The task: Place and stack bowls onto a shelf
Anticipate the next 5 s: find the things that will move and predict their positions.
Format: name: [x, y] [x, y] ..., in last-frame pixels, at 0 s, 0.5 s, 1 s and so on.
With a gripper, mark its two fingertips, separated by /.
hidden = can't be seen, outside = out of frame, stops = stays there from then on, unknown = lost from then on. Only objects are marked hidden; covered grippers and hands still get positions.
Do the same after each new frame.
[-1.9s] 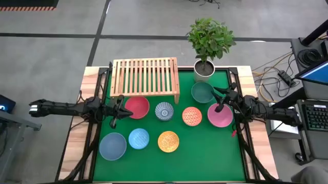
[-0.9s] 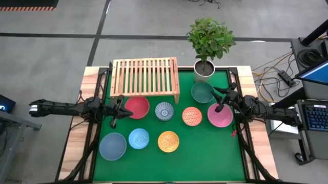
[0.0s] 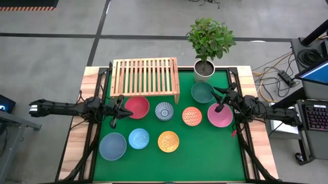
robot's left gripper: [133, 114]/[133, 114] [133, 114]/[133, 114] [133, 114]/[133, 114] [124, 105]/[124, 105] [143, 110]/[143, 110] [145, 128]/[145, 128] [146, 127]/[146, 127] [138, 120]/[138, 120] [138, 118]/[138, 119] [139, 114]/[140, 120] [140, 115]/[140, 120]
robot's right gripper: [210, 92]/[212, 89] [210, 92]/[212, 89] [210, 92]/[212, 89] [212, 89]/[213, 86] [214, 87]/[216, 83] [222, 81]/[224, 77] [226, 78]/[228, 74] stops

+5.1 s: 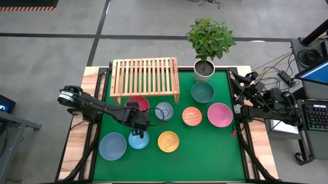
red bowl: [137, 107] [137, 107] [142, 109] [148, 108] [137, 85] [129, 70] [127, 70] stops
robot's left gripper: [139, 115]/[140, 120] [140, 118]/[140, 118] [141, 126]/[141, 126] [147, 122]/[147, 122] [139, 96]/[139, 96] [133, 79]/[133, 79] [132, 77]/[132, 77] [132, 77]/[132, 78] [129, 76]/[132, 81] [138, 84]/[140, 89] [140, 106]/[140, 110]
robot's right gripper: [225, 79]/[227, 75] [225, 79]/[227, 75] [225, 79]/[227, 75] [225, 79]/[227, 75] [225, 79]/[227, 75] [224, 79]/[227, 75] [224, 79]/[226, 76] [224, 80]/[226, 76] [222, 81]/[224, 77] [213, 89]/[214, 85] [201, 87]/[202, 83]

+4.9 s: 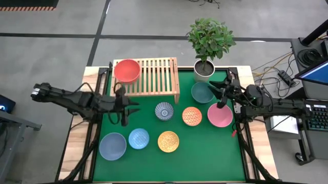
blue and white striped bowl: [164, 111] [164, 111] [164, 111] [164, 111] [164, 111] [164, 111] [164, 111] [164, 111] [164, 111] [163, 99] [162, 83]
robot's left gripper: [140, 104]/[140, 108] [137, 104]/[137, 107] [130, 105]/[130, 108] stops
robot's right gripper: [203, 87]/[204, 84] [186, 92]/[187, 88] [171, 104]/[172, 99] [175, 108]/[176, 104] [172, 112]/[172, 108] [160, 112]/[160, 107] [158, 114]/[158, 109] [160, 124]/[160, 116] [161, 122]/[161, 117] [161, 123]/[161, 123] [152, 118]/[152, 118]

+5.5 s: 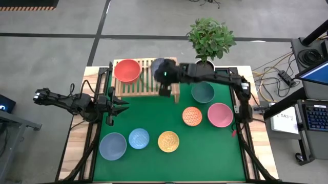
robot's left gripper: [129, 104]/[129, 107] [129, 104]/[129, 107] [129, 104]/[129, 107] [129, 104]/[129, 107] [129, 104]/[129, 107] [129, 103]/[129, 106] [139, 109]/[140, 111] [138, 131]/[139, 133] [126, 153]/[128, 156] [119, 152]/[121, 158] [120, 154]/[121, 158]
robot's right gripper: [158, 79]/[158, 78] [159, 75]/[159, 75] [157, 77]/[157, 77] [156, 78]/[157, 76] [160, 81]/[162, 76] [170, 105]/[170, 98] [180, 115]/[179, 109] [185, 112]/[184, 105] [189, 106]/[189, 100] stops

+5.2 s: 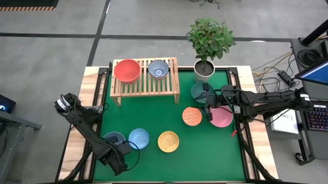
large slate blue bowl: [113, 145] [120, 138] [126, 108] [128, 72] [119, 60] [122, 63] [125, 66] [126, 70] stops
robot's left gripper: [120, 155]/[121, 157] [118, 158]/[118, 158] [135, 126]/[135, 126] [130, 82]/[130, 82] [124, 70]/[124, 70] [128, 71]/[128, 72] [128, 72]/[130, 75] [131, 66]/[133, 68] [133, 69]/[133, 69] [133, 70]/[133, 70] [136, 70]/[136, 70]

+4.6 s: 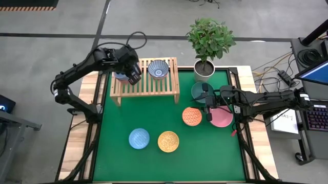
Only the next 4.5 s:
robot's left gripper: [134, 69]/[134, 69] [136, 70]/[136, 70] [135, 74]/[135, 74] [137, 78]/[137, 78] [148, 102]/[148, 102] [152, 127]/[152, 127] [140, 113]/[140, 113] [136, 111]/[136, 111] stops
robot's right gripper: [190, 107]/[190, 102] [190, 106]/[190, 101] [190, 106]/[190, 101] [190, 107]/[190, 101] [190, 109]/[190, 104] [190, 109]/[190, 104] [184, 110]/[184, 106] [188, 122]/[188, 118] [188, 128]/[189, 123] [187, 128]/[187, 127]

